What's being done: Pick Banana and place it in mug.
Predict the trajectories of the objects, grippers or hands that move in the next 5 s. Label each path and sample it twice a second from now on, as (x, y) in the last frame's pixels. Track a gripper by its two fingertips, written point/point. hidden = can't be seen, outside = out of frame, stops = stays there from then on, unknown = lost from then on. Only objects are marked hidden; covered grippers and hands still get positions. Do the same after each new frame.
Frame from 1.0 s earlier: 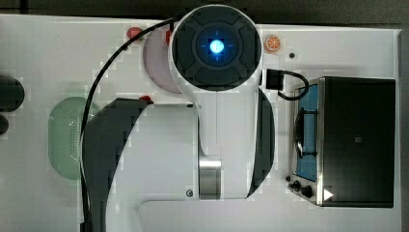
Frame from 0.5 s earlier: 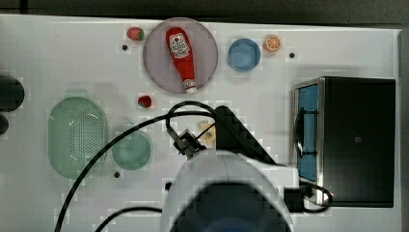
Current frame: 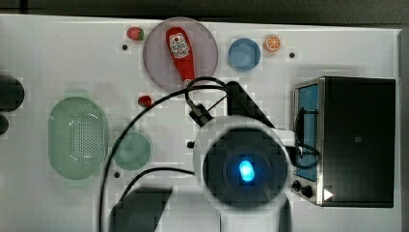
yellow peeled banana: hidden (212, 135) hidden hidden (212, 134) (214, 133) (216, 133) (213, 133) (174, 135) (127, 148) (113, 145)
gripper: (233, 155)/(206, 121) (226, 170)/(205, 148) (231, 143)/(205, 131) (230, 143)/(205, 136) (227, 149)/(205, 142) (222, 139)/(213, 136) (225, 140)/(213, 136) (229, 153)/(215, 149) (197, 149)/(181, 144) (127, 169)/(113, 164) (107, 164)/(94, 159)

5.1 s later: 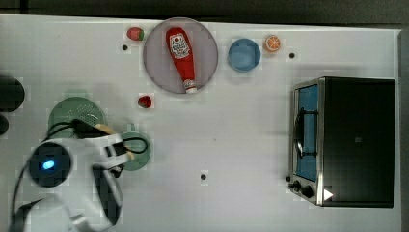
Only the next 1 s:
gripper: (113, 161)/(100, 154) (138, 165)/(114, 149) (134, 153)/(105, 135)

